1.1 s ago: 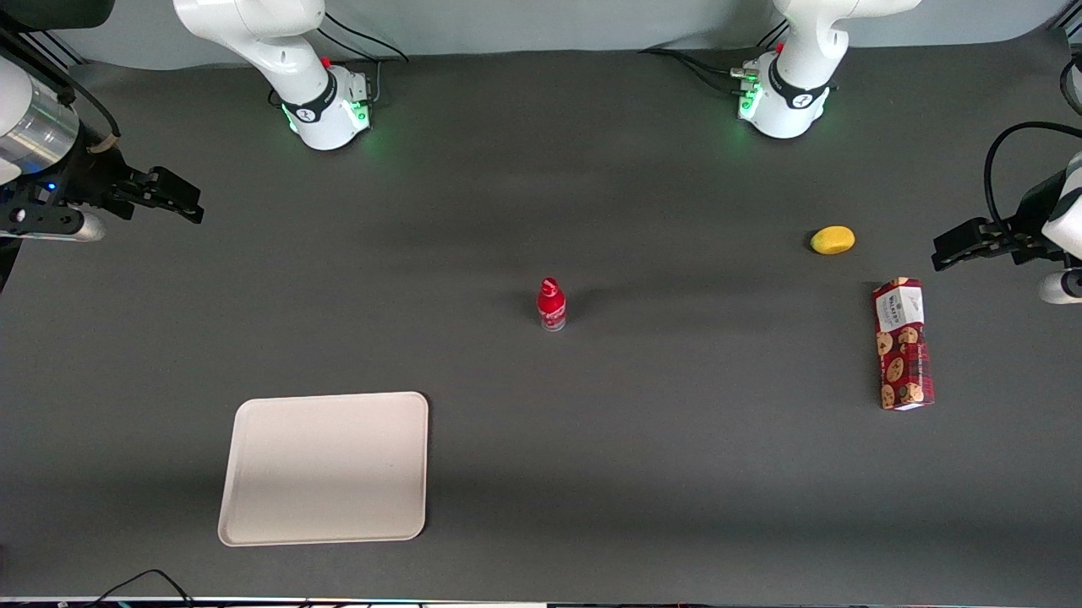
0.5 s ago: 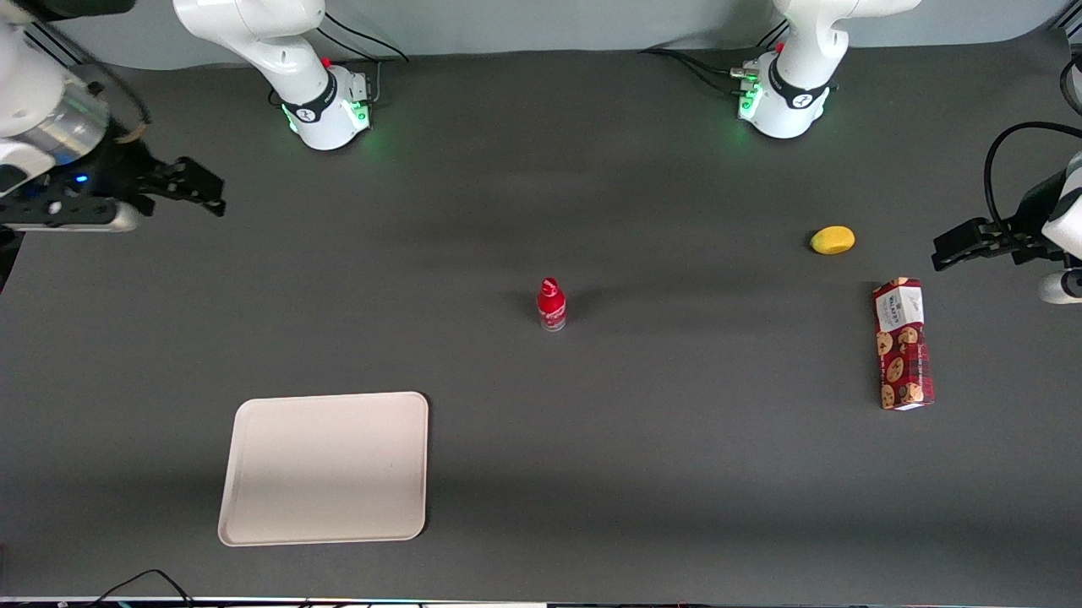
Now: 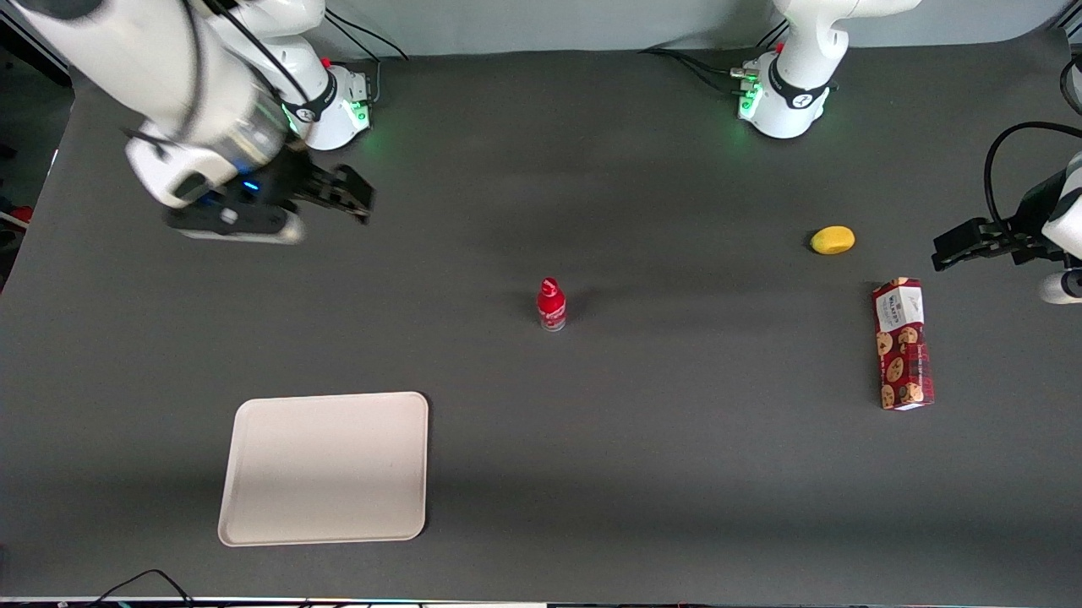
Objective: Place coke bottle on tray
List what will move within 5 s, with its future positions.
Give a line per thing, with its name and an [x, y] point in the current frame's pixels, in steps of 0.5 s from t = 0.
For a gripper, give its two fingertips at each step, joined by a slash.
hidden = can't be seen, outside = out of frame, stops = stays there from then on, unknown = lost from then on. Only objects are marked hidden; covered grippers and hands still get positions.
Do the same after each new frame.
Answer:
red coke bottle: [551, 304] [551, 304] [551, 304] [551, 304] [551, 304] [551, 304] [535, 304] [441, 300] [316, 309] [241, 378] [200, 428]
gripper: [303, 218]/[368, 222] [467, 280]/[519, 299] [520, 287]/[566, 309] [529, 285]/[572, 306] [538, 281]/[573, 298] [548, 286]/[562, 293] [533, 284]/[550, 290] [434, 270]/[455, 272] [274, 270]/[298, 266] [131, 348]/[155, 338] [167, 434]/[185, 424]

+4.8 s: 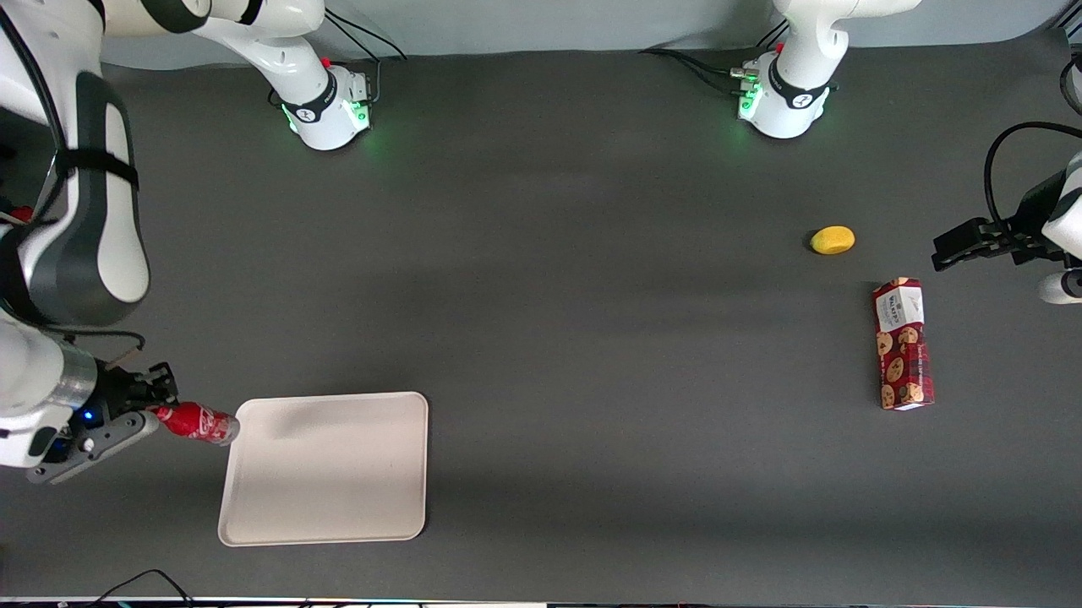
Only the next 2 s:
red coke bottle: [194, 421] [209, 439] [224, 457] [230, 464] [230, 464]
gripper: [154, 413]/[173, 403] [190, 453]/[208, 443] [196, 458]/[219, 445] [163, 430]/[218, 405] [148, 292]/[212, 280]

